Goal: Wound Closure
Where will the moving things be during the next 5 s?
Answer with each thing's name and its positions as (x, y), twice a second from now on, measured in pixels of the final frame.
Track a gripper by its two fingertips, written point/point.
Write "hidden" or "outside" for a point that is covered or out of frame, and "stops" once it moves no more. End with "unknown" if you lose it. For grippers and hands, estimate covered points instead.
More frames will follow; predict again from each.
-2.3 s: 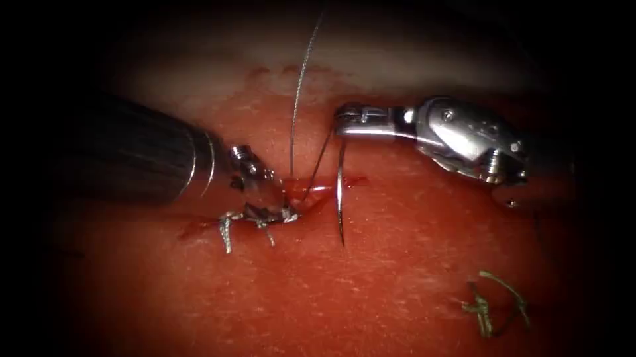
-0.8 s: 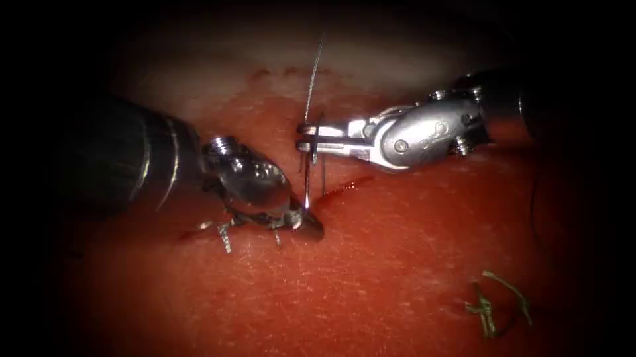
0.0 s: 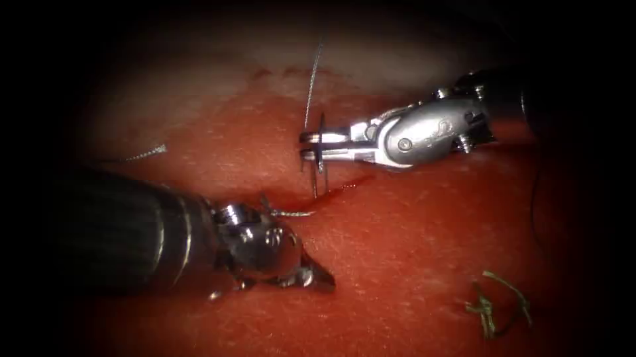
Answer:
curved suture needle: (315, 172) (315, 167) (318, 166) (318, 167) (317, 170) (323, 177) (326, 191) (321, 229) (319, 207) stops
long braided suture thread: (311, 114) (310, 112) (311, 109) (311, 109) (310, 109) (309, 108) (309, 108) (307, 112) (301, 113) stops
left gripper: (334, 284)/(331, 291) (321, 273)/(317, 281) (323, 270)/(320, 277) (325, 267)/(322, 274) (327, 263)/(323, 272) (323, 259)/(320, 269) (318, 257)/(317, 267) (313, 258)/(313, 268) (330, 241)/(330, 268) (350, 225)/(352, 260) (355, 219)/(356, 249)
right gripper: (300, 138)/(300, 155) (301, 126)/(302, 143) (303, 122)/(304, 139) (303, 119)/(304, 135) (301, 116)/(302, 131) (305, 129)/(307, 145) (307, 149)/(310, 165) (300, 198)/(303, 212) (342, 165)/(348, 208) (351, 160)/(355, 203) (351, 162)/(356, 205)

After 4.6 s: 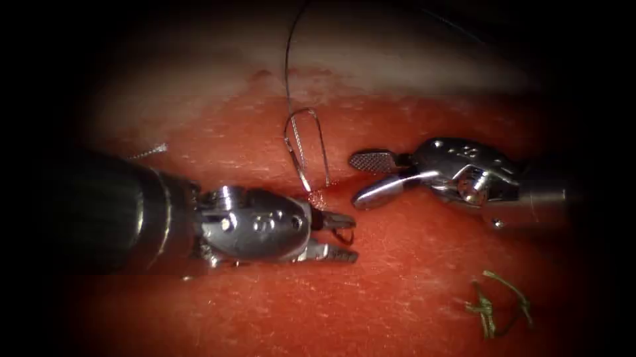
curved suture needle: (317, 203) (318, 202) (320, 201) (321, 200) (290, 121) (260, 41) (257, 28) (261, 75) (215, 106) (143, 95) (123, 88)
long braided suture thread: (298, 113) (299, 113) (301, 114) (302, 114) (306, 107) (310, 101) (313, 99) (314, 100) (308, 105) (302, 108) (301, 109)
left gripper: (354, 222)/(357, 258) (355, 218)/(356, 247) (356, 215)/(356, 235) (357, 211)/(356, 224) (331, 140)/(331, 161) (304, 69)/(306, 98) (306, 55)/(307, 86) (289, 117)/(289, 148) (216, 170)/(215, 200) (132, 152)/(130, 182) (109, 142)/(106, 173)
right gripper: (350, 161)/(354, 203) (351, 163)/(356, 205) (353, 165)/(359, 207) (355, 167)/(362, 208) (334, 177)/(339, 222) (313, 186)/(317, 235) (310, 200)/(311, 225) (315, 243)/(315, 256) (318, 244)/(323, 294) (339, 201)/(341, 268) (333, 202)/(332, 234)

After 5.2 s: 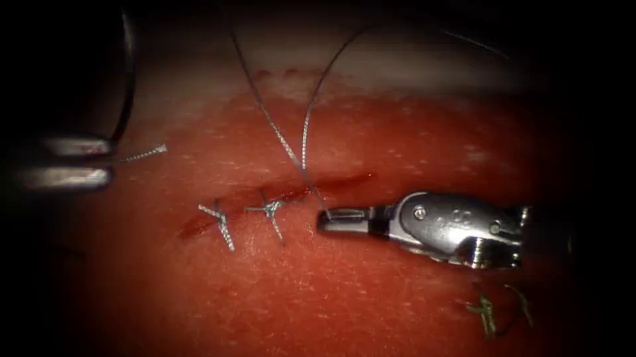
curved suture needle: (128, 89) (145, 107) (136, 107) (137, 107) (137, 107) (141, 110) stops
long braided suture thread: (301, 109) (288, 188) (248, 188) (248, 186) (248, 188) (256, 214) (269, 218) (269, 217) (261, 220) (246, 231) (251, 241)
left gripper: (113, 147)/(110, 178) (136, 169)/(134, 195) (127, 165)/(125, 191) (128, 167)/(127, 192) (128, 167)/(128, 192) (133, 170)/(132, 195) (132, 171)/(130, 196) (132, 171)/(130, 197) (131, 175)/(131, 199) stops
right gripper: (319, 215)/(319, 227) (306, 348)/(310, 356) (323, 262)/(331, 348) (331, 199)/(331, 266) (321, 269)/(321, 282) (400, 336)/(403, 351) (314, 230)/(318, 309) (322, 209)/(322, 264) (326, 267)/(329, 287) (309, 296)/(320, 345) (335, 220)/(337, 281)

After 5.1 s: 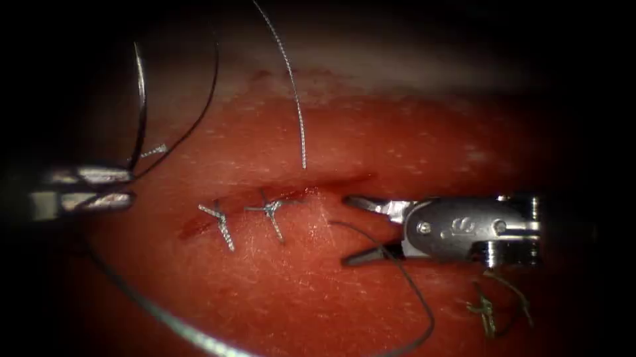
long braided suture thread: (253, 243) (250, 248) (246, 254) (244, 258) (245, 258) (247, 258) (250, 258) (259, 258) (268, 258) stops
right gripper: (343, 199)/(342, 262) (334, 235)/(333, 280) (326, 271)/(325, 298) (319, 299)/(318, 312) outside outside outside outside (345, 126)/(323, 157) (314, 124)/(304, 142) (289, 116)/(288, 124)

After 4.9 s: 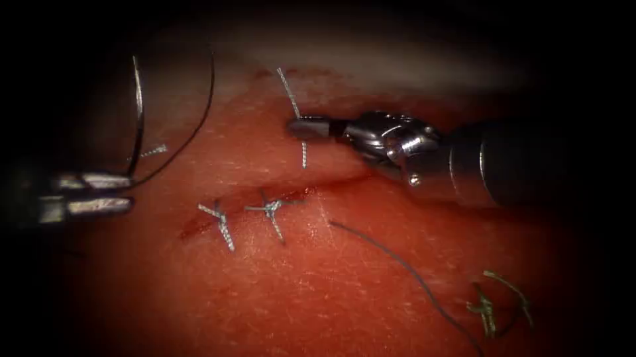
curved suture needle: (140, 124) (138, 126) (142, 171) (133, 214) (138, 221) stops
long braided suture thread: (268, 258) (268, 248) (243, 218) (272, 198) (318, 166) (320, 155) (288, 181) (251, 216) (243, 223) stops
left gripper: (132, 181)/(132, 205) (131, 184)/(131, 206) (133, 175)/(137, 211) (125, 115)/(130, 181) (259, 86)/(252, 180) (282, 51)/(269, 166) (232, 111)/(225, 191) (174, 196)/(175, 227) (222, 220)/(209, 261) (296, 227)/(263, 295) (333, 277)/(290, 333)
right gripper: (289, 123)/(288, 130) (287, 90)/(285, 98) (309, 73)/(295, 102) (330, 83)/(317, 114) (339, 92)/(328, 121) (343, 99)/(331, 130) (342, 101)/(330, 135) (339, 103)/(328, 138) (339, 106)/(328, 142) (340, 110)/(328, 145) (340, 112)/(328, 146)

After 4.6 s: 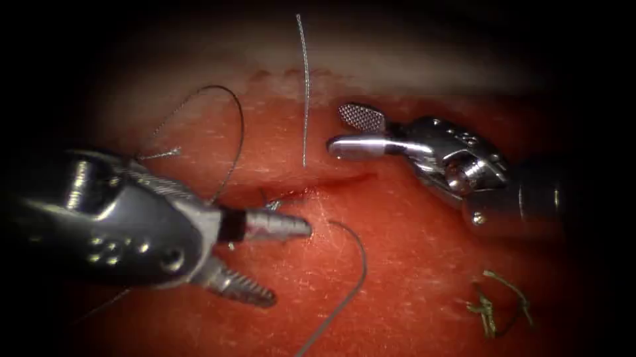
long braided suture thread: (243, 223) (243, 223) (242, 226) (239, 231) (238, 228) (236, 220) (234, 212) (243, 206) (260, 202) (266, 203) (266, 205)
left gripper: (311, 229)/(274, 301) (339, 289)/(293, 341) (337, 329)/(314, 353) (326, 299)/(321, 312) (320, 259)/(315, 272) (313, 237)/(307, 248) (305, 215)/(299, 225) (286, 198)/(278, 226) (260, 184)/(247, 244) (242, 189)/(223, 261) (235, 205)/(220, 260)
right gripper: (340, 111)/(328, 146) (340, 112)/(328, 146) (340, 113)/(328, 147) (342, 115)/(332, 154) (332, 133)/(325, 168) (311, 159)/(307, 186) (291, 186)/(290, 203) (320, 186)/(319, 199) (380, 168)/(379, 180) (407, 163)/(406, 175) (409, 163)/(408, 175)

